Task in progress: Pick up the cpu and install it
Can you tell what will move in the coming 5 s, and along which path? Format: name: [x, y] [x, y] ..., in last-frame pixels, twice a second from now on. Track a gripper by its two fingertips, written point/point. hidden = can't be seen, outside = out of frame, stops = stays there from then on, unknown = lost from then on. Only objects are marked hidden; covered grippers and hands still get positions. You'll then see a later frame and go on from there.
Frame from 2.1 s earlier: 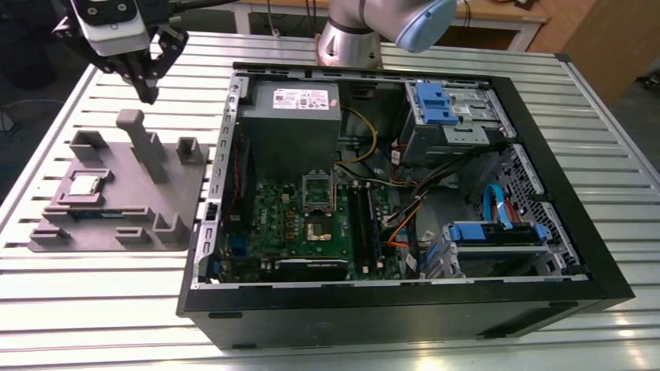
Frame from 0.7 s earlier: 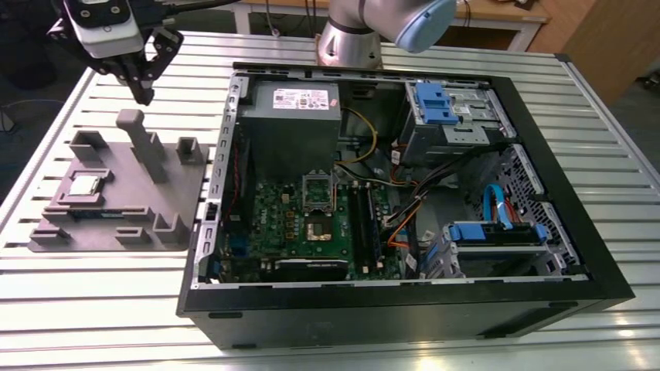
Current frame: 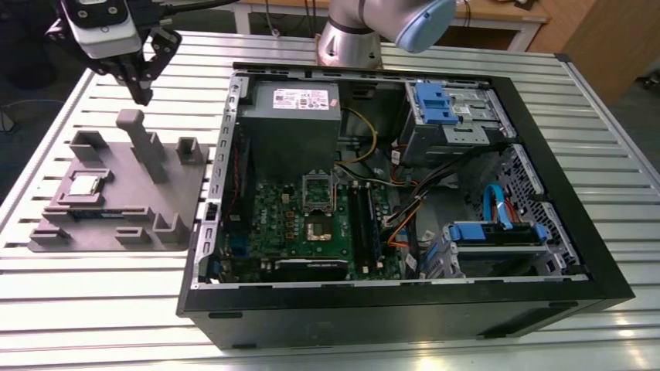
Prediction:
gripper: [147, 105]/[147, 105] [146, 105]/[146, 105] [144, 105]/[144, 105] [141, 106]/[141, 106] [139, 106]/[139, 106] [136, 106]/[136, 106] [133, 106]/[133, 106] [131, 107]/[131, 107] stops

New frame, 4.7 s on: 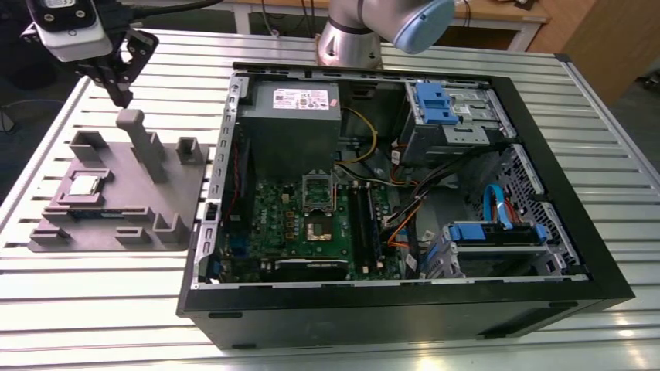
gripper: [127, 107]/[127, 107] [127, 107]/[127, 107] [121, 107]/[121, 107] [107, 107]/[107, 107] [88, 107]/[88, 107] [69, 107]/[69, 107] [50, 108]/[50, 108] [33, 108]/[33, 108] stops

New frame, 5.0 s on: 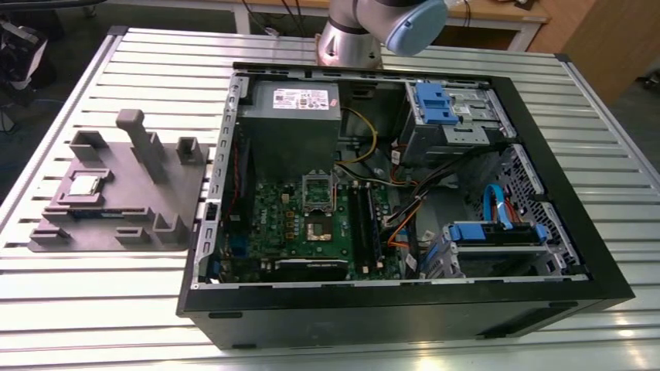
gripper: [33, 108]/[32, 108] [33, 108]/[32, 108] [38, 109]/[27, 108] [48, 108]/[16, 106] [52, 108]/[10, 105] [53, 108]/[10, 106] [54, 110]/[12, 108] [54, 110]/[12, 108] [58, 115]/[16, 113] [61, 119]/[20, 117] [62, 121]/[22, 119]

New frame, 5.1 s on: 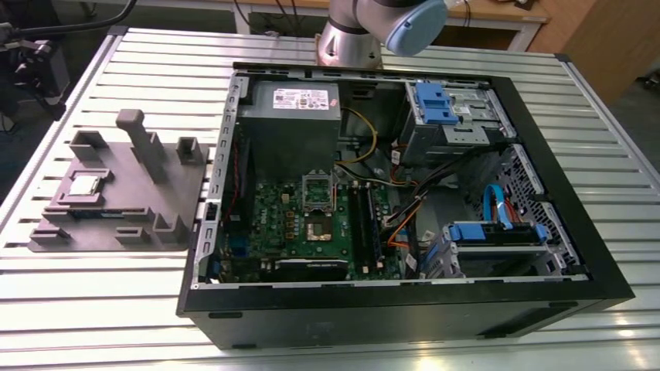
gripper: [62, 121]/[22, 119] [63, 122]/[22, 120] [64, 123]/[24, 121] [66, 127]/[26, 126] [66, 130]/[26, 129] [67, 130]/[27, 129] [68, 131]/[28, 130] [69, 133]/[29, 132] [71, 135]/[32, 134] stops

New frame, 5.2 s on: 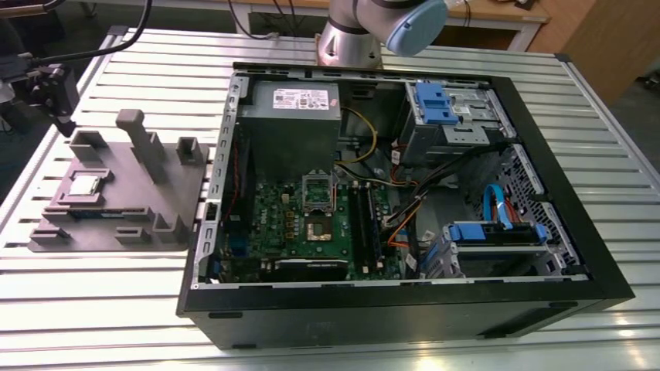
gripper: [73, 138]/[34, 137] [74, 139]/[35, 138] [74, 140]/[36, 139] [75, 140]/[36, 139] [75, 140]/[36, 139] [76, 141]/[37, 140] [78, 145]/[39, 145] [80, 150]/[42, 149] [82, 153]/[45, 152] [86, 157]/[49, 156] [94, 159]/[45, 158]

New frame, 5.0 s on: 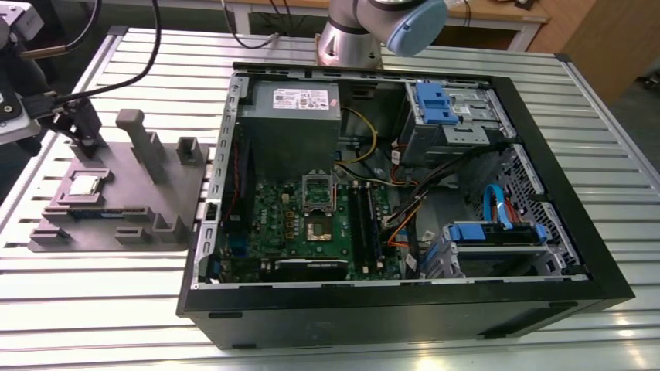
gripper: [94, 159]/[45, 158] [96, 165]/[47, 165] [96, 174]/[54, 174] [98, 177]/[56, 178] [100, 180]/[59, 181] [103, 184]/[62, 185] [104, 185]/[64, 186] stops

